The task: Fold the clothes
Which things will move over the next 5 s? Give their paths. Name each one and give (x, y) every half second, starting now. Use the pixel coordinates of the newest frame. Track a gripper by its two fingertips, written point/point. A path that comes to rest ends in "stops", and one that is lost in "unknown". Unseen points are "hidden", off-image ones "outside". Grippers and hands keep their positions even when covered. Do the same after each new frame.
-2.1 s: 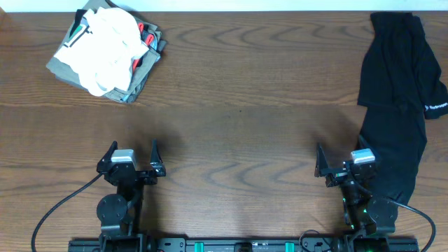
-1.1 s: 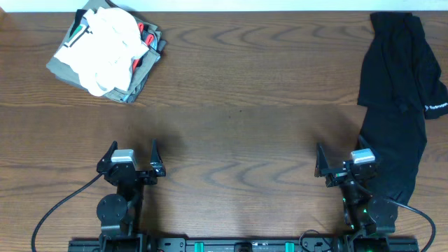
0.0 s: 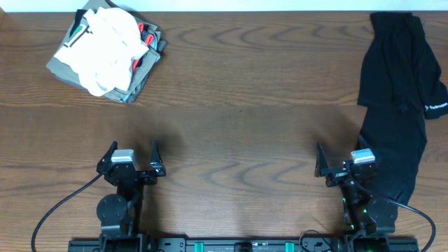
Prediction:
black t-shirt: (396, 109) (396, 109) (396, 109) (396, 109) (396, 109) (396, 109) (396, 109) (396, 109) (396, 109) (396, 109) (374, 98)
robot's left gripper: (117, 142)/(154, 142) (117, 142)/(154, 142) (118, 141)/(156, 141) (127, 132)/(164, 138) (134, 97)/(169, 99) (144, 92)/(176, 91) (178, 91)/(209, 98) (202, 98)/(230, 109) (210, 102)/(237, 114) (203, 99)/(225, 108) (167, 92)/(188, 94)
robot's right gripper: (319, 143)/(357, 137) (319, 143)/(357, 137) (319, 143)/(358, 136) (326, 135)/(369, 126) (329, 96)/(372, 86) (331, 60)/(369, 52) (355, 77)/(380, 80) (357, 89)/(379, 92) (362, 95)/(373, 98) (365, 95)/(365, 95) (302, 76)/(302, 76)

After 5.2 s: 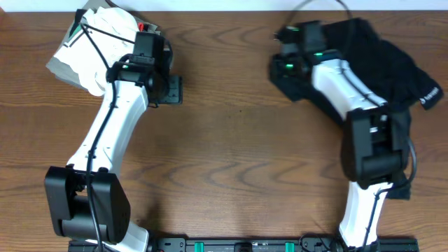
black t-shirt: (365, 93) (308, 99) (308, 99) (308, 99) (308, 99) (315, 90) (327, 83) (327, 83) (327, 83) (327, 83) (322, 86)
robot's left gripper: (158, 90)/(178, 91) (143, 90)/(164, 89) (149, 95)/(170, 94) (180, 95)/(199, 100) (183, 91)/(203, 96) (184, 92)/(203, 98) (217, 100)/(234, 109) (240, 106)/(254, 115) (247, 109)/(255, 114) (244, 104)/(251, 108) (239, 124)/(239, 125)
robot's right gripper: (266, 64)/(266, 64) (206, 79)/(211, 77) (262, 78)/(291, 77) (326, 95)/(326, 95) (331, 114)/(331, 114) (353, 91)/(353, 91) (357, 80)/(373, 89) (353, 59)/(368, 69) (340, 61)/(355, 69) (332, 62)/(346, 69) (332, 67)/(343, 71)

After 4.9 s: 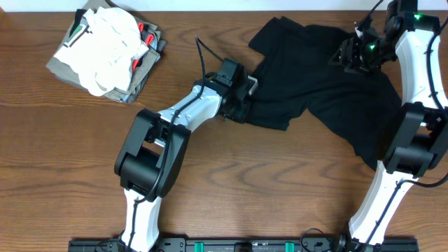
black t-shirt: (327, 83) (307, 93) (287, 101) (280, 103) (280, 103) (280, 103) (281, 103) (289, 101) (295, 101) stops
robot's left gripper: (246, 115)/(246, 116) (204, 115)/(204, 115) (171, 113)/(172, 113) (171, 111)/(172, 111) (171, 111)/(172, 111) (171, 111)/(172, 111) (171, 112)/(172, 112) (179, 116)/(179, 116) (197, 117)/(198, 117) (183, 117)/(183, 117) (181, 117)/(182, 117)
robot's right gripper: (330, 63)/(344, 70) (328, 74)/(338, 78) (327, 79)/(345, 82) (337, 114)/(354, 118) (351, 130)/(363, 138) (357, 137)/(357, 137) (357, 123)/(357, 123) (384, 96)/(385, 96) (395, 68)/(403, 74) (380, 73)/(389, 80) (378, 107)/(393, 114)

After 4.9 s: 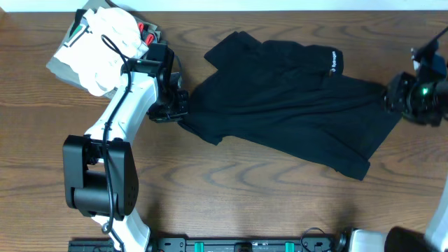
black t-shirt: (293, 101) (293, 101) (293, 101) (293, 101) (291, 98) (289, 99) (287, 101) (285, 103) stops
robot's left gripper: (181, 117)/(182, 117) (181, 116)/(182, 116) (181, 115)/(182, 115) (181, 115)/(182, 115) (175, 117)/(176, 117) (160, 92)/(161, 92) (160, 90)/(161, 90) (168, 95)/(169, 95) stops
robot's right gripper: (376, 101)/(391, 108) (365, 147)/(377, 157) (362, 168)/(376, 182) (364, 169)/(364, 169) (396, 139)/(396, 139) (408, 131)/(408, 131) (399, 114)/(399, 114) (370, 109)/(383, 119) (353, 112)/(365, 118) (347, 108)/(359, 113) (340, 114)/(349, 118)

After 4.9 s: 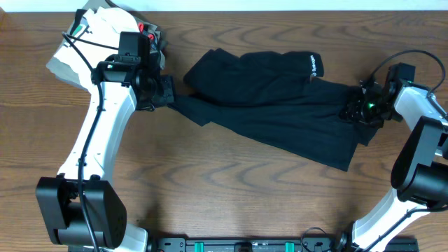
black t-shirt: (283, 103) (283, 104) (283, 104) (270, 107) (257, 111) (254, 127) (253, 136) (252, 139) (252, 139) (252, 139) (255, 134)
robot's left gripper: (168, 95)/(169, 95) (168, 95)/(169, 95) (168, 95)/(169, 95) (163, 100)/(164, 100) (138, 112)/(139, 112) (145, 139)/(146, 138) (142, 156)/(153, 154) (144, 121)/(159, 119) (184, 100)/(195, 102) (190, 108)/(201, 112) (182, 103)/(202, 111)
robot's right gripper: (340, 115)/(351, 119) (339, 119)/(341, 120) (354, 114)/(354, 114) (357, 119)/(357, 119) (366, 138)/(366, 138) (343, 158)/(343, 158) (334, 169)/(341, 173) (335, 145)/(345, 150) (330, 132)/(335, 133) (321, 140)/(325, 141) (325, 128)/(329, 130)

